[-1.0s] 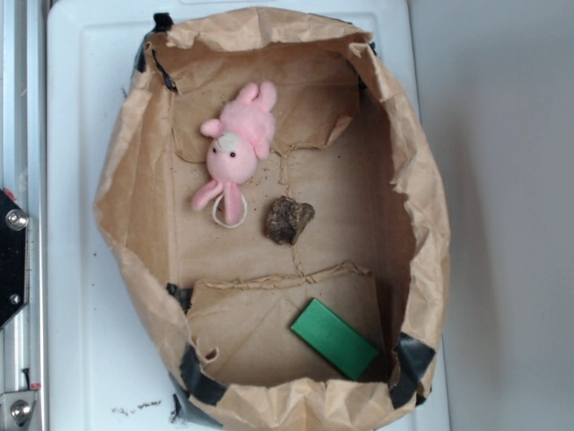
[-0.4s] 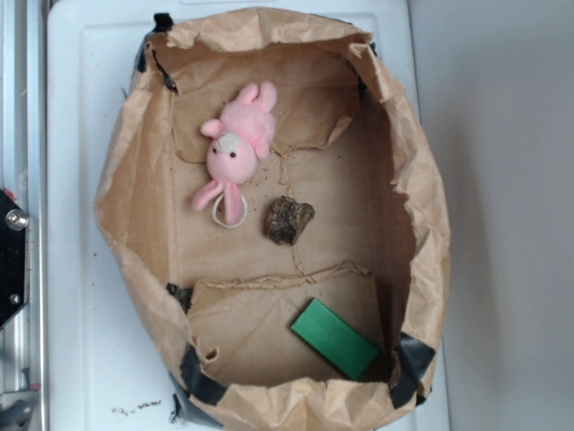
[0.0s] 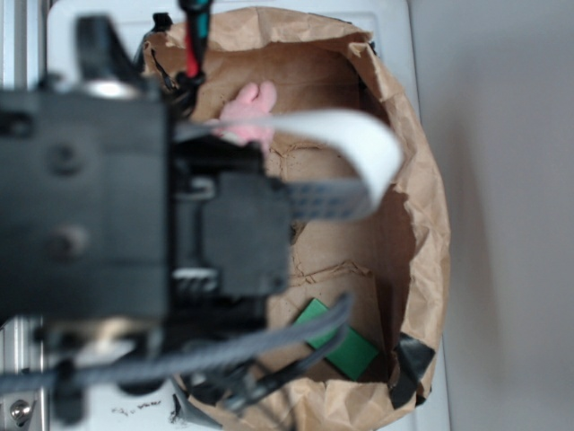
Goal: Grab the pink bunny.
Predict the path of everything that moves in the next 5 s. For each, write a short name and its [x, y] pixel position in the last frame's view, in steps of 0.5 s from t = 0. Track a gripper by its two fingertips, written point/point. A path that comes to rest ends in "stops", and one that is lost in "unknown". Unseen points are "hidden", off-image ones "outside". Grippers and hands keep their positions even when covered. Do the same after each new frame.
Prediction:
pink plush bunny: [236, 148] [236, 148] [236, 148] [236, 148] [236, 148] [236, 148] [236, 148] [238, 145] [239, 142] [251, 136] [249, 136]
black robot gripper: [213, 202]/[231, 283] [229, 167]/[268, 222] [236, 143]/[288, 179] [211, 131]/[265, 163] [195, 122]/[250, 154] [193, 121]/[249, 154] [216, 113]/[267, 141] [230, 118]/[280, 146] [244, 122]/[292, 152] [271, 118]/[319, 149] [258, 124]/[306, 159]

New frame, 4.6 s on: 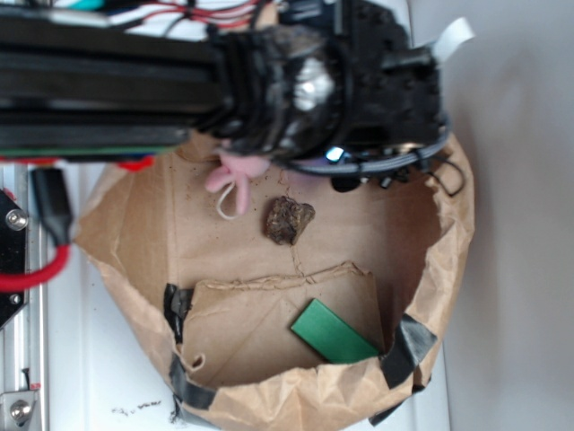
pink plush bunny: [254, 135] [247, 137] [241, 139] [239, 140] [239, 139] [239, 138] [238, 134] [238, 131] [242, 134] [275, 150] [326, 154]
brown rock: [288, 220] [288, 220] [288, 220] [288, 220] [286, 215] [283, 209] [288, 203] [293, 199] [292, 202] [298, 228] [298, 227]
black robot gripper: [276, 117]/[324, 149] [253, 125]/[301, 161] [231, 134]/[279, 173] [206, 131]/[252, 173] [206, 128]/[249, 170] [211, 125]/[252, 168] [217, 126]/[252, 162] [223, 129]/[253, 157] [231, 134]/[253, 155] [261, 150]/[283, 173] [306, 153]/[327, 178]

